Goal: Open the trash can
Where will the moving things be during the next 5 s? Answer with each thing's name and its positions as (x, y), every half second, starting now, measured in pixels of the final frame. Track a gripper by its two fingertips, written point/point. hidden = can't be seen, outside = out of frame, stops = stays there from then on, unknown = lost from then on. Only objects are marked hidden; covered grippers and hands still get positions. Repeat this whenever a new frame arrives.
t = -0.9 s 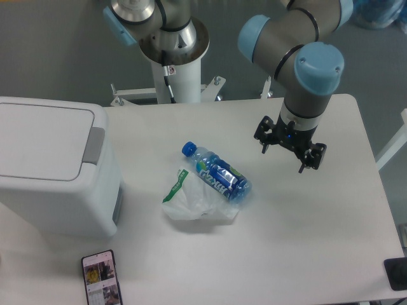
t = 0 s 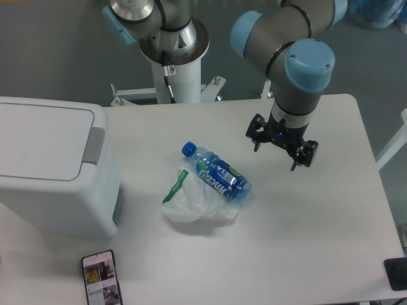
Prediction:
black two-finger gripper: (255, 151)/(293, 170) (208, 159)/(250, 176) (161, 162)/(207, 179) (129, 157)/(176, 176) (111, 154)/(159, 173) (95, 152)/(143, 171) (94, 155)/(142, 174) (95, 156)/(142, 175) (107, 160)/(155, 179) (134, 167)/(183, 184) (206, 174)/(250, 191)

